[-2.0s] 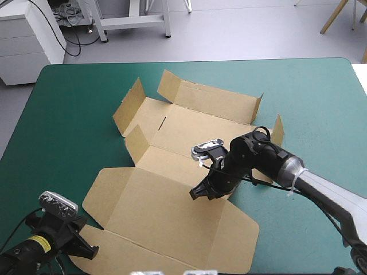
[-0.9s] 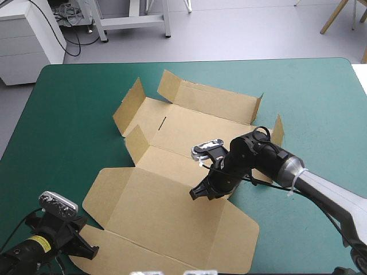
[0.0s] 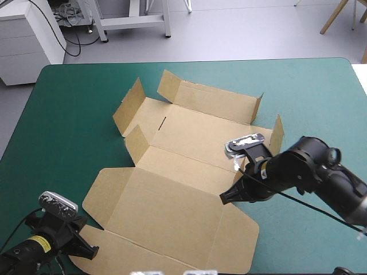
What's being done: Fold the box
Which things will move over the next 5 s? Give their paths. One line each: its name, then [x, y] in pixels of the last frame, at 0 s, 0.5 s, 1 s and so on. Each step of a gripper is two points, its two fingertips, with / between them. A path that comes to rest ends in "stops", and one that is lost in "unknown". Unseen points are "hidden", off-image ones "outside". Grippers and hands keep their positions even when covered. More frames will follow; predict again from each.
unfolded cardboard box: [183, 179] [183, 179] [183, 179] [183, 179] [183, 179] [183, 179] [180, 182] [191, 181] [186, 174] [186, 183] [186, 192]
left gripper: [85, 219]/[87, 225] [85, 219]/[87, 225] [85, 219]/[87, 225] [85, 219]/[87, 225] [85, 219]/[87, 225] [85, 219]/[87, 225] [85, 218]/[88, 222] [84, 210]/[86, 213] [80, 205]/[83, 208] stops
right gripper: [235, 194]/[240, 191] [268, 189]/[271, 185] [265, 190]/[273, 184] [249, 179]/[270, 182] [239, 175]/[260, 180] [232, 175]/[248, 177] [235, 174]/[238, 174] [227, 149]/[231, 148] [201, 121]/[203, 118] [194, 129]/[195, 126] [187, 137]/[188, 134]

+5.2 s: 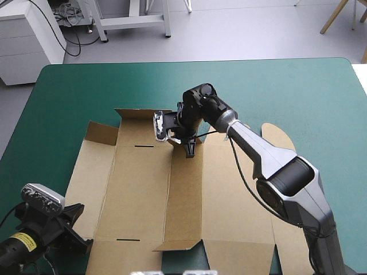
left gripper: [81, 205]/[84, 207] [80, 205]/[83, 207] [80, 207]/[83, 210] [80, 207]/[83, 209] [80, 206]/[83, 208] [83, 202]/[85, 205] [87, 198]/[89, 201] [67, 187]/[68, 190] [41, 174]/[40, 177] [15, 161]/[13, 164] [24, 175]/[23, 179]
right gripper: [185, 140]/[185, 137] [185, 143]/[185, 135] [190, 137]/[189, 124] [238, 157]/[241, 145] [296, 184]/[303, 174] [320, 206]/[326, 199] [321, 226]/[325, 221] [320, 227]/[323, 222] [318, 224]/[321, 219] [317, 220]/[319, 215] [317, 220]/[319, 215]

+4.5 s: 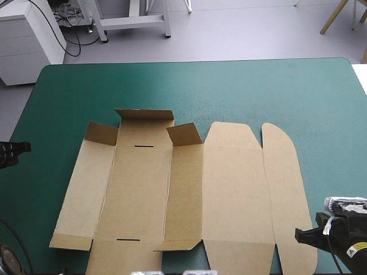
unfolded cardboard box: [186, 196] [186, 196] [186, 196] [186, 196] [189, 196] [193, 197] stops
left gripper: [15, 160]/[13, 164] [24, 175]/[23, 179] [44, 185]/[44, 190] [66, 195]/[66, 200] [75, 203]/[73, 207] [80, 206]/[75, 209] [81, 211]/[80, 211] [88, 216]/[89, 215] [94, 217]/[96, 216] stops

